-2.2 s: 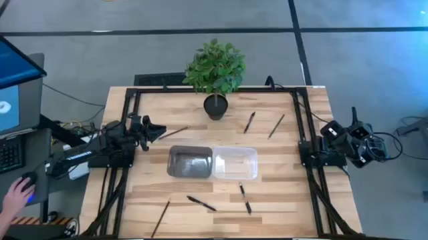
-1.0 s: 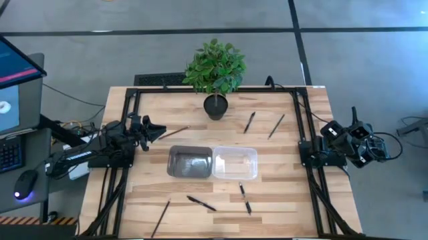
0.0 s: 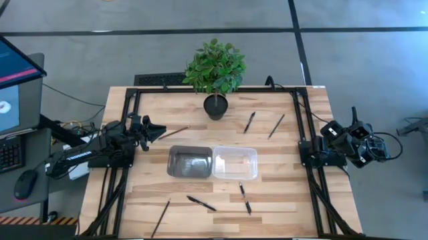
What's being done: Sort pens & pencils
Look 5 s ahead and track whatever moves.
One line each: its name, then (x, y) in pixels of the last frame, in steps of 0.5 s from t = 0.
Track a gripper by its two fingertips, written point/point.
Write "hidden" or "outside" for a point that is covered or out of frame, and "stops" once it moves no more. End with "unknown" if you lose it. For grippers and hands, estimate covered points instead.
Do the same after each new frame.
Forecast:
robot's left gripper: (166, 127)/(166, 130) (163, 117)/(164, 119) (164, 120)/(165, 123) (166, 124)/(166, 126) (166, 124)/(166, 126) (165, 122)/(166, 125) (164, 121)/(165, 124) stops
robot's right gripper: (358, 159)/(352, 153) (358, 159)/(352, 153) (358, 159)/(352, 153) (358, 159)/(352, 153) (358, 159)/(352, 153) (322, 151)/(316, 144) (278, 117)/(279, 111) (265, 113)/(268, 108) (258, 112)/(262, 108) (256, 112)/(260, 108) (255, 114)/(258, 110)

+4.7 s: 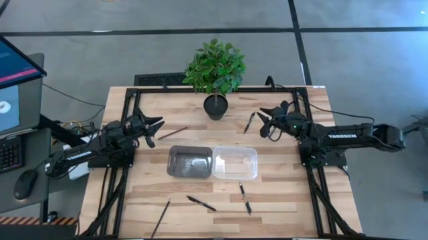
robot's right gripper: (256, 113)/(259, 108) (254, 116)/(257, 112) (254, 116)/(257, 112) (253, 118)/(258, 111) (251, 116)/(258, 108) (255, 107)/(261, 98) (251, 106)/(255, 96) (252, 114)/(253, 104) (251, 120)/(251, 110) stops

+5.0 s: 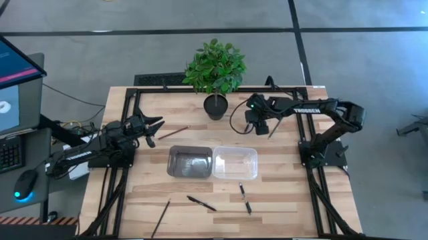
black pen: (249, 123) (249, 123) (249, 123) (249, 123) (249, 123) (249, 122) (249, 121) (248, 120) (244, 125) (241, 130) (237, 137)
robot's right gripper: (253, 122)/(251, 112) (253, 124)/(251, 115) (253, 122)/(251, 115) (250, 122)/(248, 116) (250, 122)/(248, 116) (253, 123)/(250, 118) (252, 122)/(250, 118) (253, 123)/(252, 120) (252, 123)/(251, 120) (249, 125)/(248, 123) (241, 141)/(241, 138)

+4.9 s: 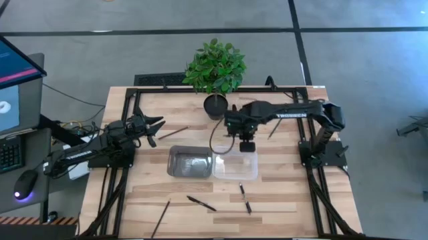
black pen: (237, 134) (233, 159) (234, 161) (234, 162) (234, 163) (235, 167) stops
robot's right gripper: (243, 138)/(243, 136) (238, 160)/(238, 157) (239, 164)/(239, 162) (239, 165)/(239, 163) (239, 165)/(239, 162) (238, 166)/(240, 161) (234, 168)/(238, 164) (236, 186)/(241, 183) (234, 205)/(240, 203) (229, 216)/(234, 214) (231, 213)/(240, 210)

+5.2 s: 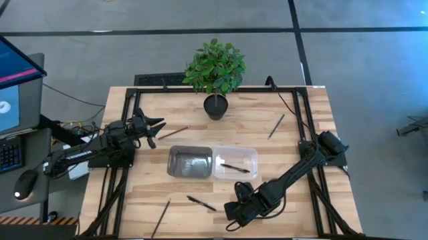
black and silver pen: hidden (245, 198) (245, 198) (245, 198) (245, 198) (245, 198) (245, 198) hidden hidden (217, 192) (227, 179)
robot's right gripper: (235, 212)/(245, 209) (239, 210)/(250, 207) (242, 211)/(252, 208) (243, 212)/(253, 209) (243, 211)/(252, 209) (246, 210)/(250, 209) (245, 210)/(249, 209) (243, 208)/(248, 207) (237, 212)/(241, 210) (219, 205)/(222, 203) (237, 184)/(240, 181)

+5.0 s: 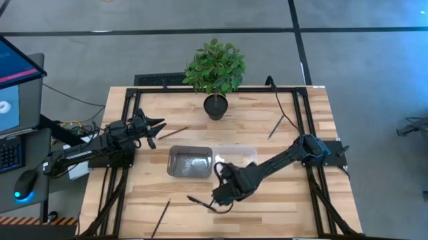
black and silver pen: (227, 179) hidden hidden hidden (236, 157) hidden hidden (236, 157) stops
robot's right gripper: (237, 184)/(240, 181) (238, 166)/(240, 162) (246, 165)/(247, 161) (247, 165)/(248, 161) (247, 166)/(248, 161) (241, 160)/(244, 152) (240, 145)/(244, 138) (256, 132)/(261, 125) (280, 133)/(286, 128) (283, 124)/(290, 122) (282, 112)/(289, 110)

